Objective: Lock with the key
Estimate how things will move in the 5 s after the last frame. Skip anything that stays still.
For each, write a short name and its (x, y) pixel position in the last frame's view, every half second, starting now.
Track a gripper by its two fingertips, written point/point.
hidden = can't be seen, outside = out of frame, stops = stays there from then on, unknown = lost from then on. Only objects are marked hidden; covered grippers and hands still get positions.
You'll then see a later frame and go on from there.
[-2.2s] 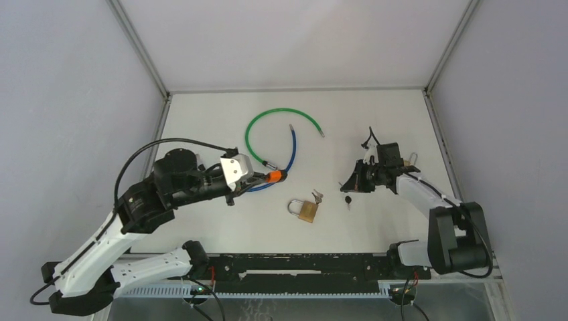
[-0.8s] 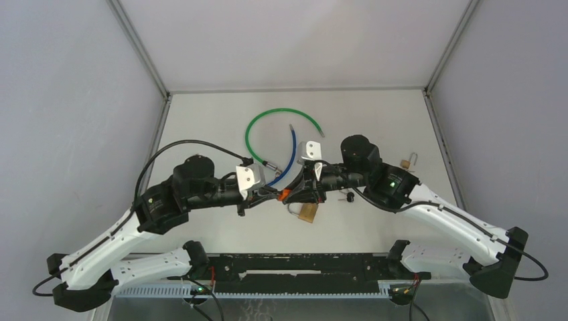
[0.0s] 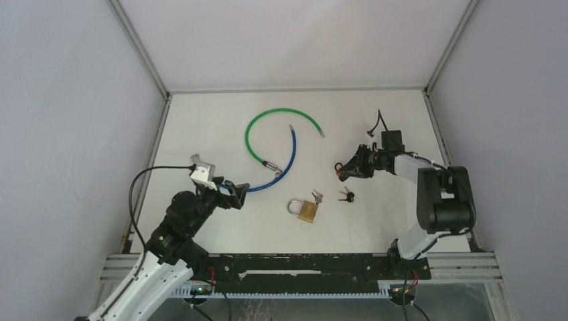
small long-shackle brass padlock: hidden hidden (408, 162) (408, 162) (407, 161) (376, 158) (307, 155) (195, 221) hidden hidden hidden
small silver keys: hidden hidden (410, 171) (410, 171) (409, 171) (378, 169) (311, 168) (200, 233) hidden hidden hidden
robot's left gripper: (225, 177)/(248, 183) (216, 175)/(237, 176) (219, 175)/(239, 178) (218, 175)/(239, 178) (218, 175)/(238, 177) (220, 175)/(241, 179) (242, 179)/(250, 196) (253, 170)/(259, 200) (225, 167)/(239, 190) (218, 173)/(234, 195) (189, 186)/(210, 202)
robot's right gripper: (341, 171)/(343, 173) (350, 163)/(364, 171) (398, 165)/(418, 174) (401, 162)/(415, 167) (398, 164)/(409, 167) (391, 161)/(391, 161) (310, 159)/(310, 159) (276, 186)/(276, 186) (282, 175)/(282, 175) (294, 172)/(294, 172) (304, 168)/(306, 166)

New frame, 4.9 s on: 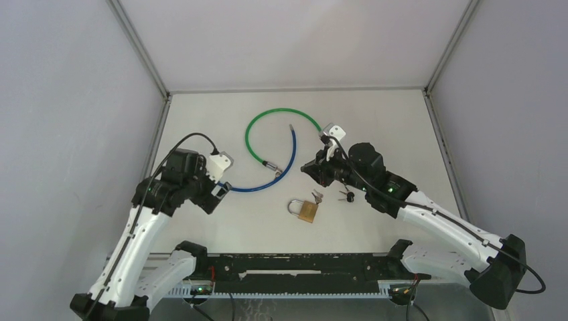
small long-shackle brass padlock: hidden (122, 244) hidden (122, 244) (122, 244) (122, 244) (129, 235) (156, 205) (185, 175) (238, 168) (250, 169)
small silver keys: hidden hidden hidden hidden hidden hidden hidden hidden (184, 188) (237, 182) (250, 184)
robot's left gripper: (200, 183)/(219, 201) (128, 211)/(150, 217) (117, 232)/(130, 237) (123, 232)/(130, 234) (122, 233)/(127, 234) (128, 235)/(128, 235) (126, 228)/(126, 228) (125, 212)/(125, 212) (184, 167)/(184, 167) (236, 161)/(236, 161) (246, 160)/(246, 160)
robot's right gripper: (303, 167)/(304, 166) (306, 173)/(308, 171) (301, 178)/(303, 176) (295, 178)/(297, 176) (296, 180)/(298, 177) (298, 180)/(300, 176) (300, 178)/(302, 174) (301, 177)/(304, 173) (289, 177)/(293, 171) (265, 190)/(274, 167) (251, 186)/(254, 163)

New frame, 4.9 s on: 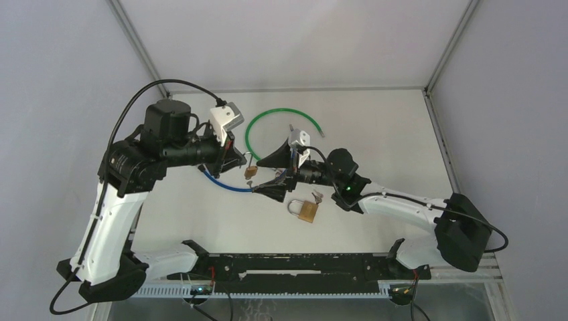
small long-shackle brass padlock: (250, 168) (251, 171) (254, 167) (266, 158) (267, 162) (272, 174) (274, 173) (277, 176) (273, 167) (271, 159) (273, 160)
small silver keys: (249, 184) (252, 184) (255, 184) hidden hidden hidden (272, 193) hidden (270, 175) (272, 172) (276, 177)
robot's left gripper: (246, 160)/(246, 160) (245, 163)/(245, 163) (238, 156)/(247, 169) (253, 145)/(267, 159) (268, 150)/(278, 156) (275, 162)/(277, 164) (274, 160)/(281, 165) (281, 167)/(281, 167) (277, 155)/(277, 155) (273, 150)/(273, 150) (277, 150)/(277, 150)
robot's right gripper: (253, 188)/(256, 164) (246, 182)/(245, 167) (251, 170)/(251, 170) (267, 159)/(267, 159) (263, 167)/(263, 167) (268, 181)/(268, 181) (267, 181)/(267, 181) (271, 184)/(271, 184) (274, 199)/(273, 175) (274, 180)/(268, 160) (275, 173)/(267, 156)

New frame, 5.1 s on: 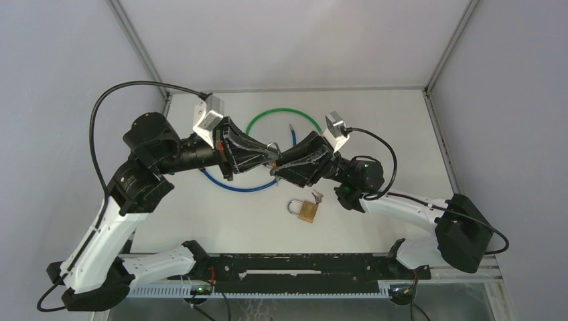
small long-shackle brass padlock: (273, 160) (273, 165) (279, 158) (284, 163) (286, 173) (285, 183) (285, 187) (290, 185) (294, 185) (298, 187) (301, 190)
small silver keys: (277, 180) (274, 181) hidden hidden hidden hidden hidden hidden (310, 187) hidden hidden
robot's left gripper: (278, 152)/(278, 152) (276, 156)/(276, 156) (272, 145)/(279, 158) (273, 160)/(276, 166) (258, 153)/(263, 177) (269, 166)/(269, 191) (271, 187)/(271, 187) (276, 181)/(276, 181) (282, 188)/(282, 188) (282, 189)/(282, 189) (280, 184)/(281, 195)
robot's right gripper: (271, 169)/(267, 161) (269, 172)/(267, 164) (276, 166)/(280, 158) (286, 166)/(290, 157) (288, 176)/(291, 166) (287, 188)/(289, 179) (287, 192)/(289, 182) (308, 199)/(314, 163) (302, 199)/(299, 172) (298, 189)/(297, 184) (302, 186)/(302, 186)

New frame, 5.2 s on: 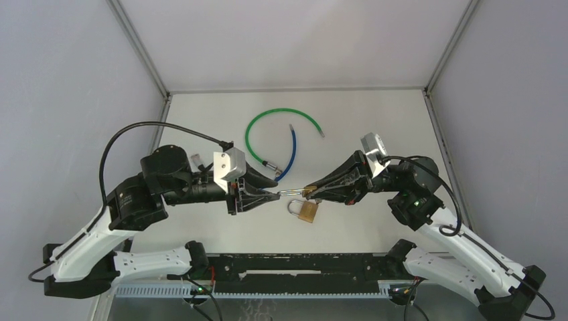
small long-shackle brass padlock: (303, 191) (303, 190) (305, 189) (308, 179) (312, 172) (311, 174) (296, 174) (290, 176) (290, 178) (279, 163) (267, 174)
small silver keys: hidden hidden hidden hidden hidden hidden (304, 177) (306, 179) (306, 180) (318, 166) (364, 154)
robot's left gripper: (280, 185)/(281, 195) (288, 193)/(288, 193) (294, 191)/(294, 191) (300, 186)/(300, 186) (310, 173)/(310, 173) (304, 171)/(304, 171) (284, 172)/(284, 172) (286, 176)/(286, 176) (288, 178)/(288, 178) (277, 161)/(277, 161) (263, 175)/(263, 175)
robot's right gripper: (306, 188)/(306, 188) (306, 188)/(306, 188) (306, 186)/(306, 186) (306, 180)/(306, 180) (312, 167)/(312, 167) (316, 187)/(316, 169) (319, 193)/(321, 165) (303, 183)/(303, 168) (301, 179)/(301, 178) (317, 163)/(317, 163) (364, 150)/(364, 150)

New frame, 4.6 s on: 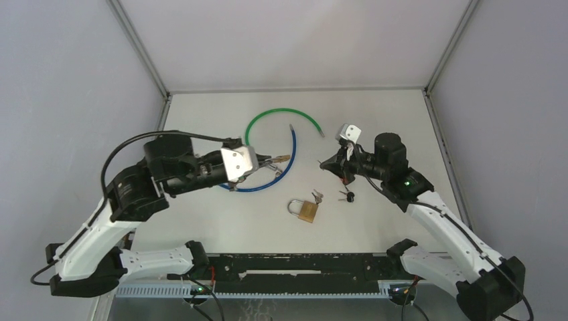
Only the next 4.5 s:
small long-shackle brass padlock: (277, 160) (268, 175) (270, 179) (275, 183) (288, 169) (304, 152) (356, 175) (394, 192) stops
small silver keys: (320, 163) (366, 156) (376, 168) hidden hidden hidden hidden (378, 170) stops
robot's left gripper: (272, 160)/(272, 160) (265, 177)/(265, 177) (266, 181)/(266, 181) (269, 182)/(269, 182) (273, 188)/(273, 188) (265, 162)/(278, 194) (211, 160)/(229, 173) (207, 164)/(230, 173) (202, 162)/(226, 169) (199, 165)/(223, 170)
robot's right gripper: (321, 165)/(321, 165) (365, 151)/(365, 151) (371, 161)/(384, 164) (313, 177)/(323, 148) (278, 195)/(278, 172) (301, 155)/(301, 155) (383, 184)/(383, 184) (387, 182)/(399, 194) (277, 141)/(295, 128) (267, 174)/(277, 161)

